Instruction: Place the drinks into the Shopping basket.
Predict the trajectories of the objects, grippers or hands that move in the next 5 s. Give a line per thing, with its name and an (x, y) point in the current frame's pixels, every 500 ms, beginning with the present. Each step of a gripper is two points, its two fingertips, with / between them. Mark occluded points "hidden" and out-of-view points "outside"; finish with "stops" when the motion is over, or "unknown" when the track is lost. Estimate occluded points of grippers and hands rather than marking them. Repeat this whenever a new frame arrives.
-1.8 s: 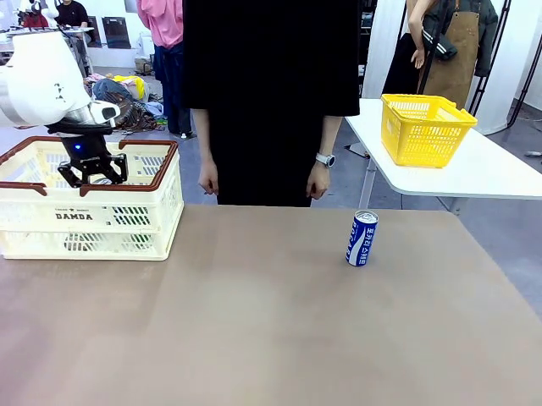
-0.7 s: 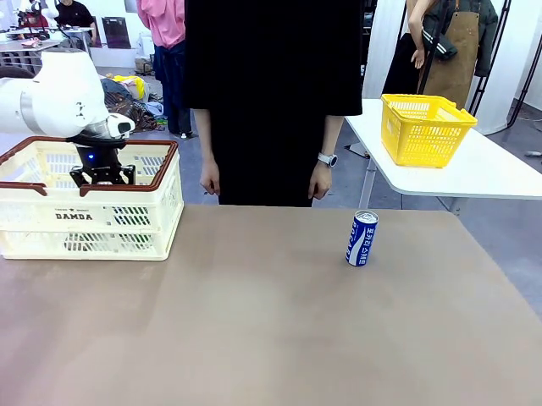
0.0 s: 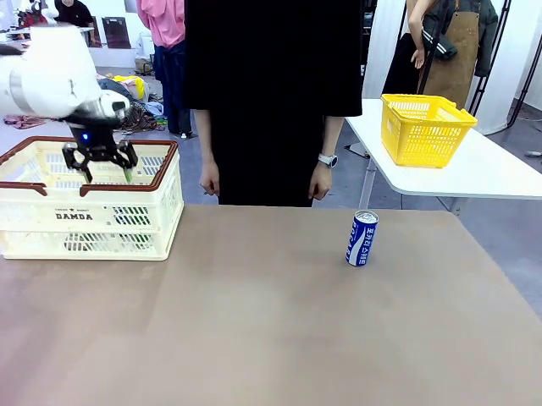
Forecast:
robot's left gripper: (129, 181)/(93, 181) (111, 114)/(69, 121) (38, 160)/(1, 176) (4, 188)/outside (12, 187)/(0, 222) (8, 187)/outside stops
robot's right gripper: outside outside outside outside outside outside outside outside (477, 251)/(428, 235) (435, 232)/(382, 235) (409, 239)/(364, 234)

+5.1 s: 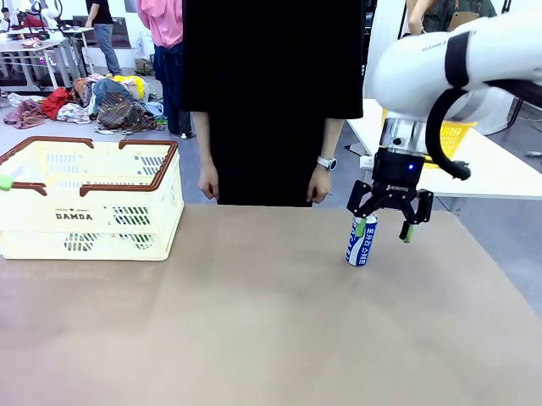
blue Pocari Sweat can: (362, 239) (362, 239) (363, 239) (364, 239) (365, 240) (365, 240) (370, 234) (391, 210) (378, 213) (306, 206) (236, 210)
robot's right gripper: (404, 241)/(361, 236) (395, 242)/(354, 236) (388, 238)/(351, 232) (385, 237)/(348, 232) (380, 240)/(352, 236) (378, 239)/(354, 236) (382, 235)/(358, 232) (409, 209)/(378, 206) (409, 214)/(377, 211) (342, 203)/(311, 203) (251, 202)/(224, 208)

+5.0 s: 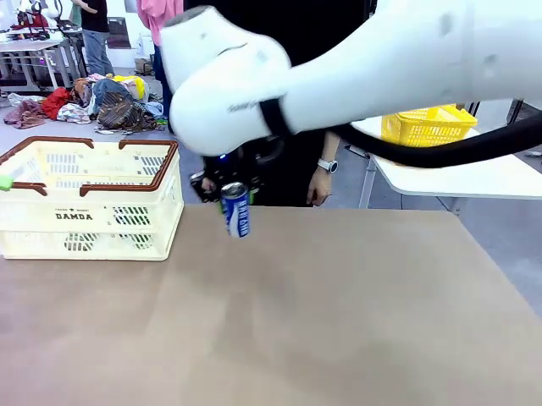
blue Pocari Sweat can: (236, 210) (190, 241) (195, 262) (203, 261) (208, 264) (207, 269) stops
robot's left gripper: (7, 188)/outside (7, 188)/outside (7, 188)/outside (7, 188)/outside (7, 188)/outside (7, 188)/outside (7, 188)/outside (7, 188)/outside (7, 188)/outside (7, 188)/outside (29, 169)/(11, 198)
robot's right gripper: (251, 202)/(224, 208) (203, 233)/(177, 241) (206, 253)/(180, 262) (218, 255)/(192, 264) (222, 256)/(195, 264) (225, 254)/(192, 265) (232, 228)/(191, 240) (277, 190)/(230, 195) (412, 209)/(367, 182) (515, 253)/(496, 195) (512, 257)/(490, 200)

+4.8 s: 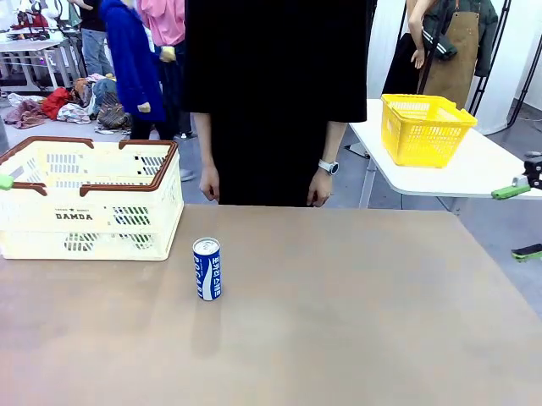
blue Pocari Sweat can: (207, 269) (207, 269) (207, 269) (207, 269) (207, 269) (207, 269) (206, 269) (202, 254) (191, 220) (157, 153) (131, 126)
robot's left gripper: (8, 187)/outside (136, 154)/(102, 166) (204, 217)/(166, 211) (211, 238)/(170, 232) (226, 249)/(187, 244) (228, 258)/(190, 252) (222, 261)/(193, 256) (219, 261)/(196, 257) (209, 218)/(185, 214) (178, 151)/(151, 146) (160, 134)/(133, 131)

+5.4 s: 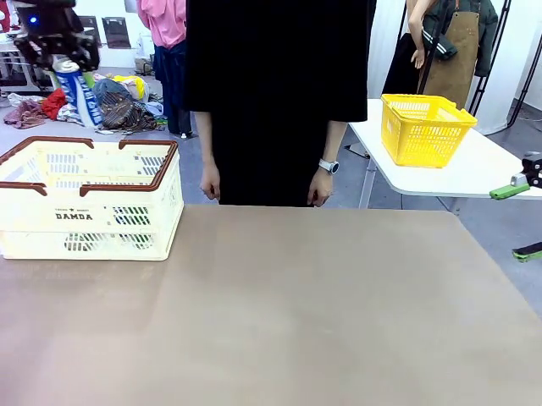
blue Pocari Sweat can: (78, 93) (40, 122) (46, 185) (56, 200) (61, 210) (67, 219) stops
robot's left gripper: (96, 85)/(69, 84) (51, 117)/(24, 117) (57, 179)/(31, 180) (67, 194)/(42, 196) (69, 198)/(44, 200) (74, 208)/(50, 210) (80, 207)/(50, 209) (77, 182)/(36, 185) (63, 100)/(15, 112) (46, 94)/(9, 132) outside

